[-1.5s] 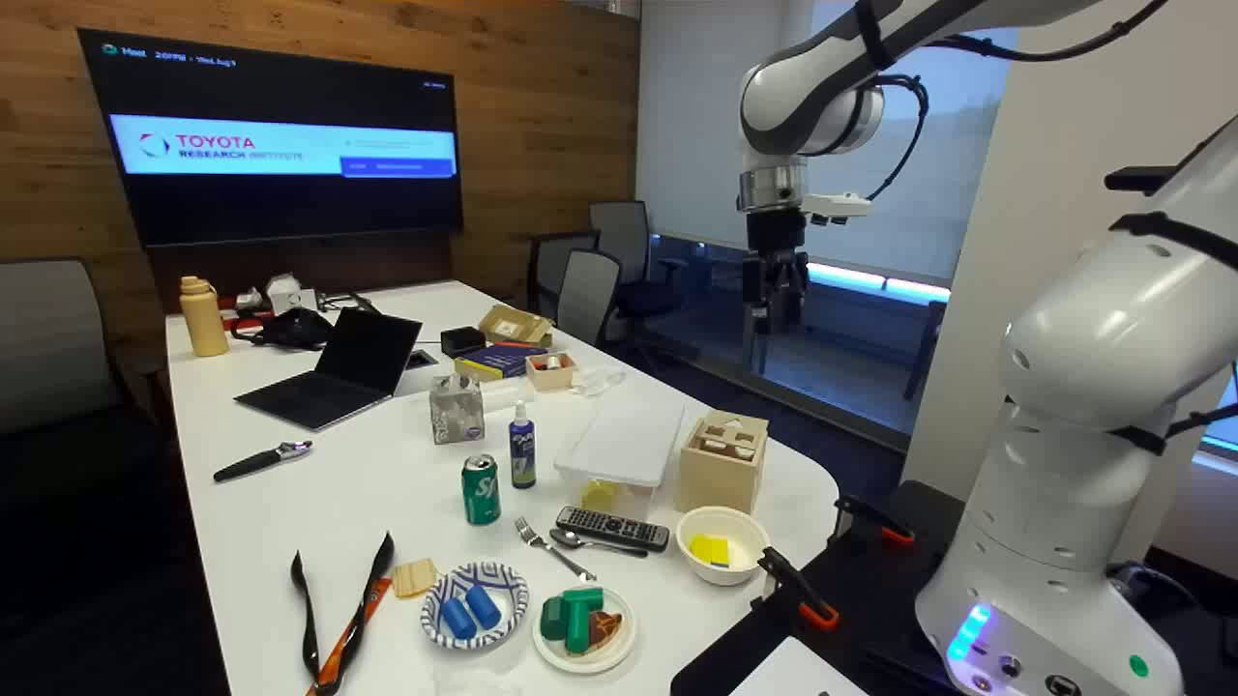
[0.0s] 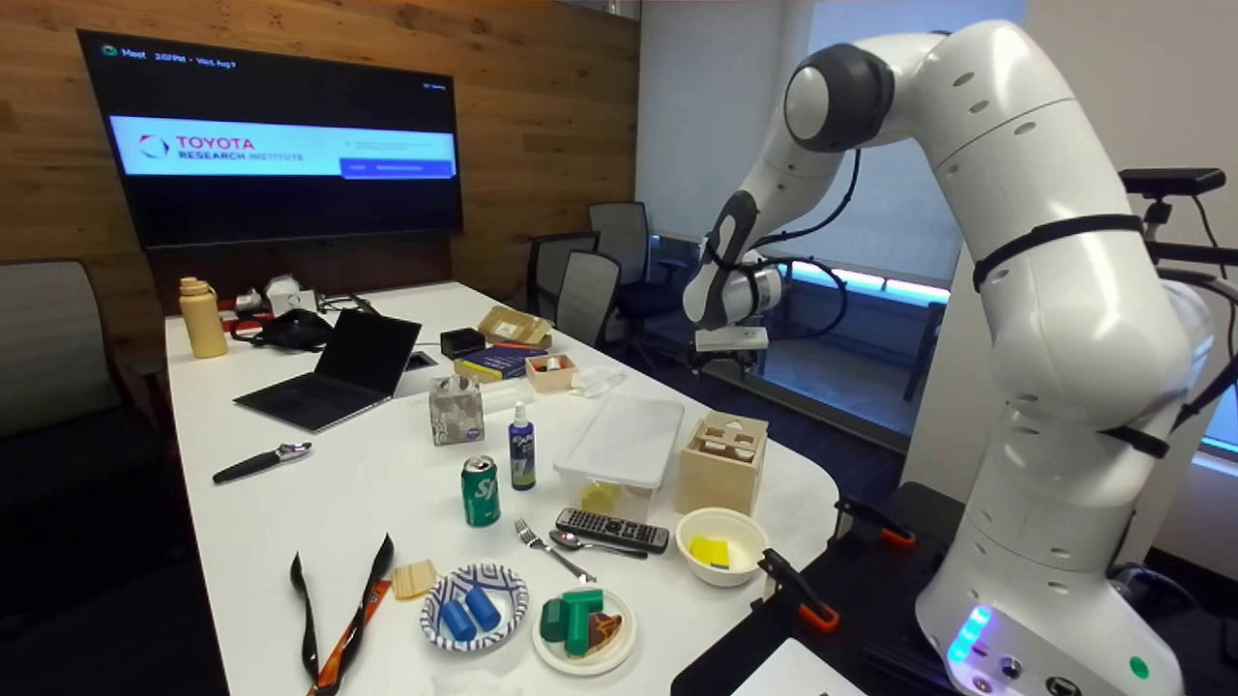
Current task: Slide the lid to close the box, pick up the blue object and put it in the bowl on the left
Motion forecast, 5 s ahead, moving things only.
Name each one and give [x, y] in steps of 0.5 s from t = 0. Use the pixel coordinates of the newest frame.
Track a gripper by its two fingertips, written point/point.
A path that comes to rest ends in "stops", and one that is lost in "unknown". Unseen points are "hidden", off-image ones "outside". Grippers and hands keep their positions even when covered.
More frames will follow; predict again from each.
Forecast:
gripper: [741, 377]/[702, 379] [755, 397]/[717, 398] [764, 417]/[726, 418] [765, 422]/[725, 423] [760, 424]/[718, 427] [753, 385]/[710, 382] [765, 422]/[713, 415] [754, 457]/[700, 443] [737, 470]/[684, 455] [738, 470]/[684, 455] [745, 478]/[692, 467]

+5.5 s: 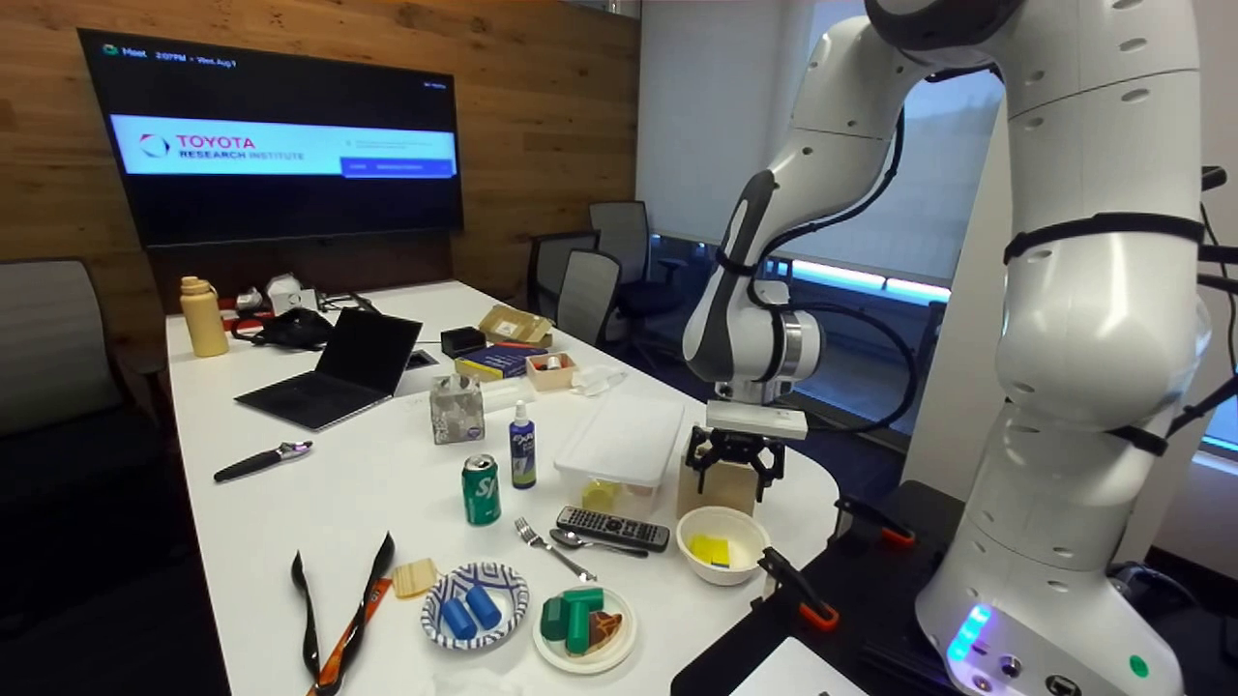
blue block: hidden hidden hidden hidden [723, 565] [725, 565] [727, 564] [727, 562] [727, 561] [721, 540] [686, 513]
gripper: [757, 497]/[703, 490] [768, 527]/[715, 518] [766, 550]/[713, 541] [745, 557]/[692, 548] [742, 557]/[690, 549] [744, 555]/[692, 547] [742, 560]/[709, 555] [740, 562]/[720, 558] [741, 561]/[722, 557] [735, 536]/[717, 533] [705, 503]/[686, 501]

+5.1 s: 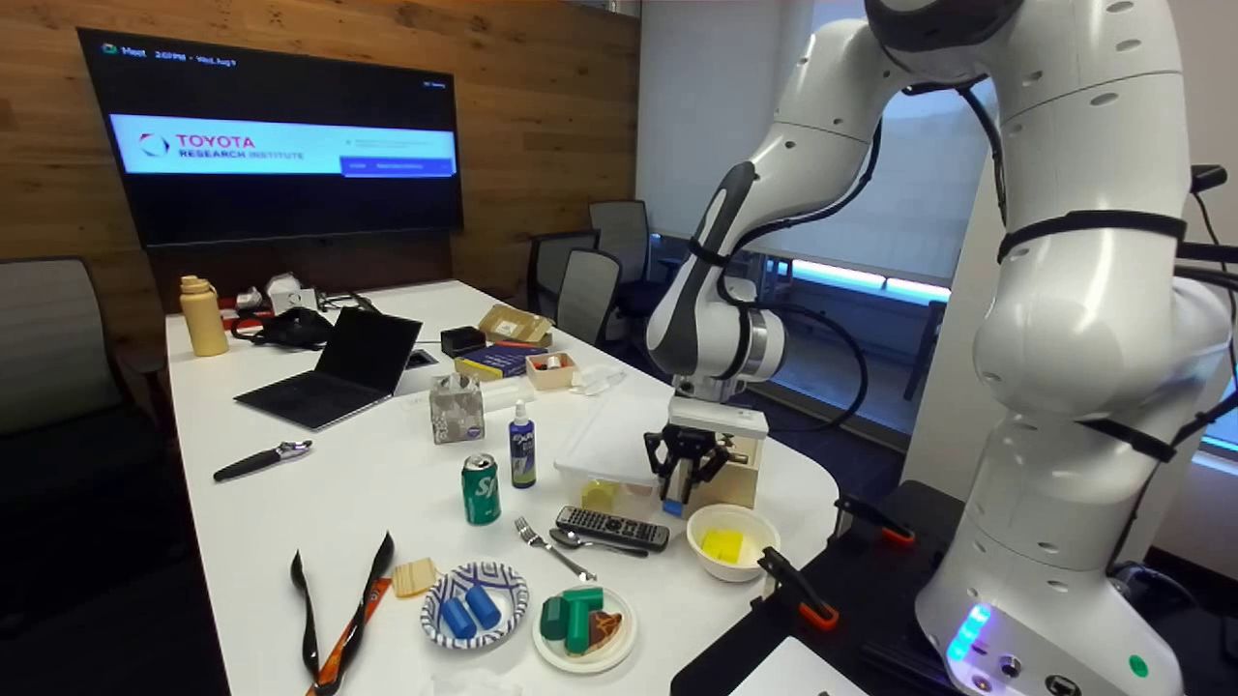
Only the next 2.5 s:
blue block: [673, 507] [584, 514] [575, 516] [537, 533] [499, 565] [474, 588]
gripper: [685, 500]/[667, 497] [599, 504]/[579, 499] [590, 507]/[570, 501] [556, 523]/[536, 518] [510, 550]/[490, 546] [489, 574]/[463, 572]

